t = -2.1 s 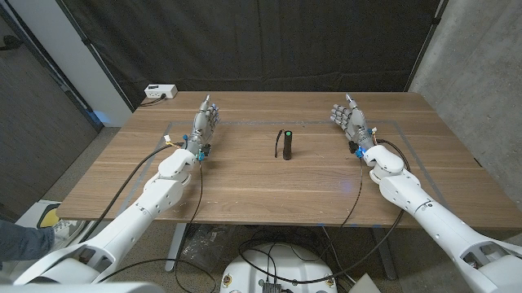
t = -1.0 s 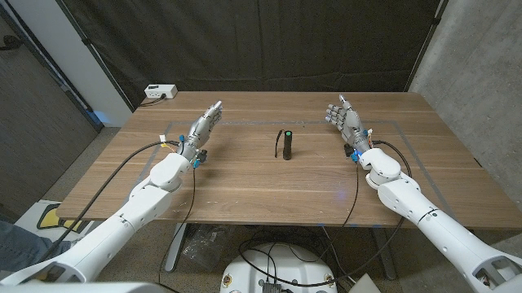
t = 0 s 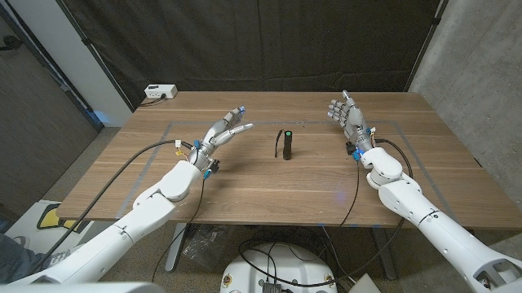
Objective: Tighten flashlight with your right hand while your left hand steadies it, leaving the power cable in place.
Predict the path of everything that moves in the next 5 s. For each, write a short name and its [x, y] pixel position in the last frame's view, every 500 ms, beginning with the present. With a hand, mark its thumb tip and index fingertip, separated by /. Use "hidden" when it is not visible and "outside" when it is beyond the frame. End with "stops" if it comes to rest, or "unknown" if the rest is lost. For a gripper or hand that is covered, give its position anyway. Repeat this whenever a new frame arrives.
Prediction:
left robot hand: [253, 125]/[243, 107] [262, 139]/[252, 116] [269, 147]/[260, 125] [276, 152]/[268, 131] [280, 153]/[274, 134] [283, 154]/[279, 136] [285, 153]/[281, 136] [286, 152]/[282, 135] [287, 151]/[284, 134] [289, 152]/[286, 135] [291, 152]/[288, 136]
right robot hand: [344, 90]/[331, 101] [345, 92]/[332, 102] [346, 94]/[333, 104] [348, 95]/[335, 105] [349, 96]/[336, 106] [351, 96]/[338, 106] [354, 97]/[339, 107] [356, 98]/[342, 108] stops

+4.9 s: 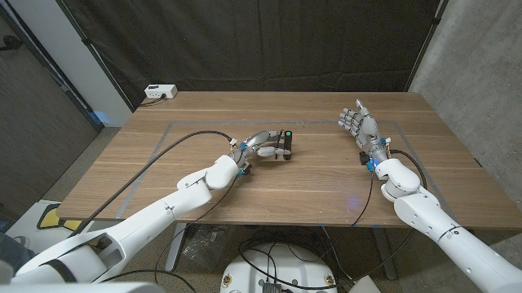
black flashlight with wrist strap: [288, 145] [288, 145] [287, 145] [285, 144] [284, 141] [281, 128] [280, 121] [281, 117] [284, 116] [287, 116] [290, 116]
left robot hand: [291, 152]/[288, 136] [293, 153]/[290, 138] [294, 153]/[292, 140] [292, 151]/[292, 142] [290, 148]/[290, 139] [288, 135]/[288, 127] [286, 128]/[288, 119] [286, 123]/[288, 115] [289, 122]/[292, 114] [292, 123]/[294, 114] [295, 123]/[297, 115]
right robot hand: [357, 99]/[343, 109] [359, 99]/[345, 109] [360, 100]/[345, 110] [360, 100]/[345, 110] [359, 99]/[344, 109] [352, 94]/[336, 103] [342, 91]/[325, 101] [332, 89]/[315, 99] [326, 88]/[308, 97] [322, 89]/[304, 99] [319, 89]/[300, 100]

